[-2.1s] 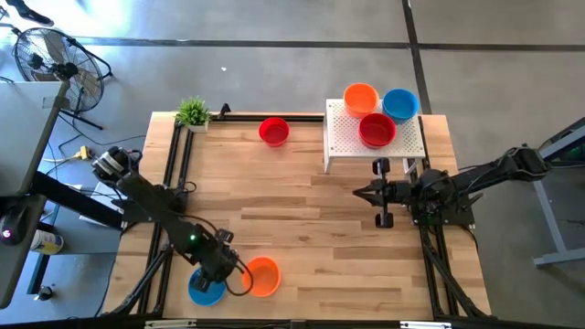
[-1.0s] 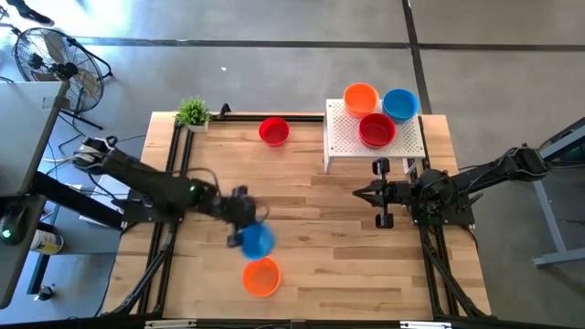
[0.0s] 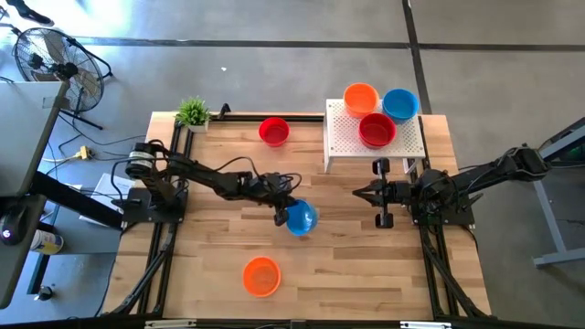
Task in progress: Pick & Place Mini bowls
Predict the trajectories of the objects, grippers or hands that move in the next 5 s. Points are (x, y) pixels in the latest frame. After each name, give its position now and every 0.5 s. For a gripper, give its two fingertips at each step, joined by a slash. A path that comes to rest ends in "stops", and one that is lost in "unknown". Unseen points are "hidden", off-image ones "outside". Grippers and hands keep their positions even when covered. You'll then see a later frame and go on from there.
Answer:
blue mini bowl: (301, 218) (304, 215) (306, 212) (308, 210) (308, 210) (307, 206) hidden hidden hidden hidden hidden
robot's left gripper: (298, 202)/(298, 202) (297, 195)/(298, 199) (297, 195)/(297, 196) (266, 188)/(266, 188) (258, 186)/(258, 186) stops
robot's right gripper: (353, 193)/(353, 193) (353, 190)/(353, 190) (354, 188)/(354, 188) (331, 191)/(331, 190) (311, 224)/(311, 216) (307, 225)/(307, 218) (308, 220)/(308, 220) (331, 191)/(331, 190) (375, 115)/(375, 115) (391, 113)/(391, 112) (389, 111)/(390, 111)

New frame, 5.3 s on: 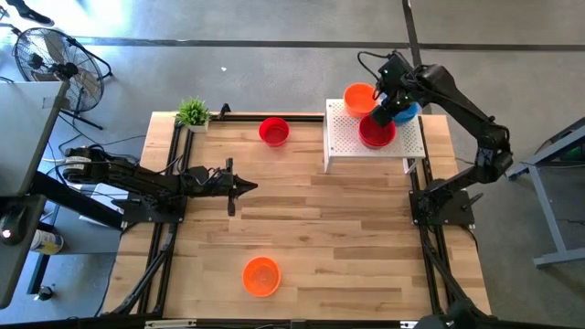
red mini bowl: (274, 132) (274, 132) (274, 132) (274, 132) (274, 132) (274, 132) (271, 137) (271, 149) (293, 197) (316, 213) (321, 214)
robot's left gripper: (258, 185)/(258, 186) (258, 186)/(258, 186) (258, 186)/(258, 186) (262, 164)/(262, 164) (258, 130)/(258, 130) (258, 124)/(263, 127) (260, 130)/(261, 131) (259, 136)/(259, 136) (291, 186)/(291, 186) (314, 197)/(314, 198) (316, 197)/(317, 201)
robot's right gripper: (387, 108)/(390, 106) (388, 108)/(389, 108) (384, 112)/(385, 112) (356, 121)/(356, 121) (339, 142)/(339, 142) (328, 170)/(328, 170) (328, 178)/(328, 178) (328, 181)/(328, 181) (339, 218)/(339, 218) (341, 233)/(341, 233) (341, 232)/(341, 232)

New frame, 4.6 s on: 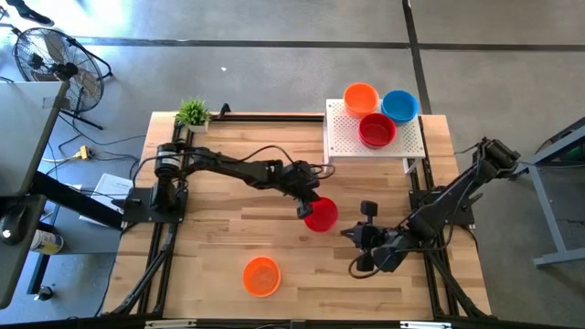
red mini bowl: (320, 214) (321, 214) (306, 212) (312, 212) (329, 217) (335, 226) (335, 228) (335, 228) (335, 227) (336, 211) (341, 147)
robot's left gripper: (319, 199)/(319, 199) (314, 197)/(314, 201) (303, 196)/(303, 196) (312, 196)/(312, 196) (329, 195)/(330, 195) (326, 191)/(326, 195) (291, 192)/(291, 193) (276, 190)/(276, 190) stops
robot's right gripper: (341, 233)/(341, 233) (341, 232)/(341, 232) (340, 229)/(340, 229) (334, 223)/(334, 223) (334, 224)/(334, 224) (334, 224)/(334, 224) (334, 227)/(334, 224) (336, 241)/(337, 234) (333, 247)/(334, 241) (334, 239)/(334, 239) (339, 171)/(339, 171)

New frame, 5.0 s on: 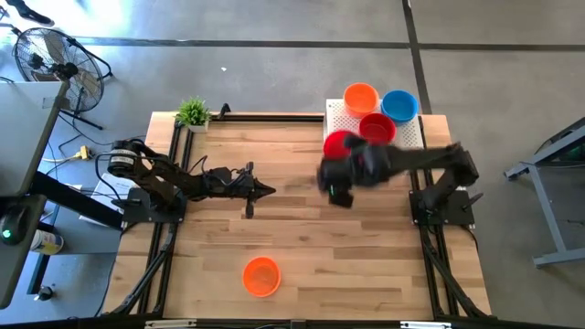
red mini bowl: (341, 147) (376, 127) stops
orange mini bowl: (261, 276) (261, 276) (261, 276) (261, 276) (261, 276) (261, 276) (261, 276) (261, 276) (261, 276) (277, 256) (303, 223)
robot's left gripper: (276, 191)/(276, 191) (276, 191)/(276, 191) (276, 191)/(276, 191) (276, 191)/(276, 191) (276, 191)/(276, 191) (275, 197)/(275, 197) (271, 218)/(271, 218) (265, 240)/(263, 248) (261, 251)/(259, 262) (264, 257)/(264, 258) (303, 208)/(303, 208)
robot's right gripper: (339, 171)/(339, 171) (377, 136)/(377, 136) (375, 135)/(375, 135) (371, 139)/(372, 139) (370, 142)/(372, 138) (340, 148)/(340, 148) (330, 188)/(330, 188) (333, 199)/(333, 199) stops

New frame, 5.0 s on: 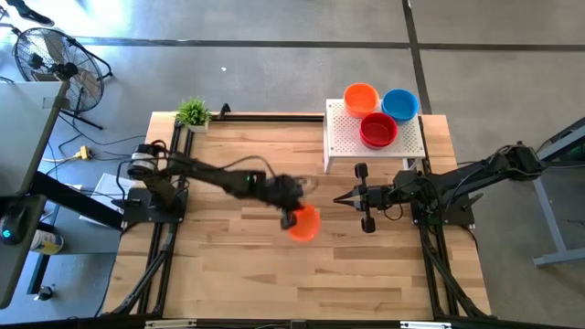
orange mini bowl: (303, 223) (311, 197) (312, 196) (307, 201) (300, 198) (308, 192) (313, 191) stops
robot's left gripper: (303, 208)/(303, 208) (309, 186)/(309, 186) (307, 182)/(308, 185) (302, 185)/(302, 185) (297, 181)/(297, 181) (301, 179)/(302, 184) (288, 181)/(288, 182) (265, 184)/(265, 185) (251, 181)/(251, 182) (240, 177)/(240, 178) (231, 175)/(231, 176)
robot's right gripper: (333, 201)/(333, 201) (333, 200)/(333, 200) (333, 199)/(333, 199) (332, 190)/(332, 190) (331, 187)/(331, 187) (331, 187)/(331, 187) (333, 187)/(333, 187) (331, 190)/(331, 190) (319, 193)/(319, 193) (318, 198)/(319, 191) (313, 199)/(315, 189)

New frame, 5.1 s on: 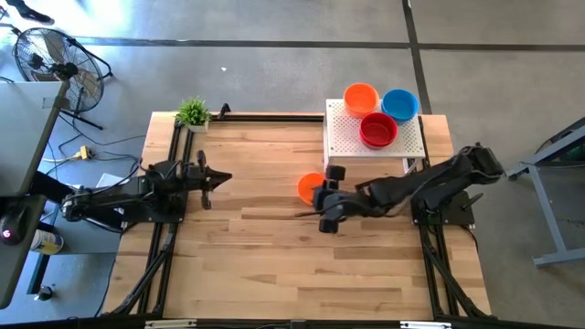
orange mini bowl: (314, 188) (314, 188) (314, 188) (314, 188) (314, 188) (310, 187) (310, 188) (310, 188) (303, 194) (304, 159) (325, 113)
robot's right gripper: (311, 199)/(312, 190) (307, 205)/(307, 196) (305, 201)/(308, 189) (305, 198)/(307, 191) (304, 207)/(307, 198) (304, 204)/(304, 203) (297, 202)/(298, 201) (310, 207)/(310, 197) (306, 208)/(306, 208) (300, 200)/(300, 200) (324, 113)/(324, 113)

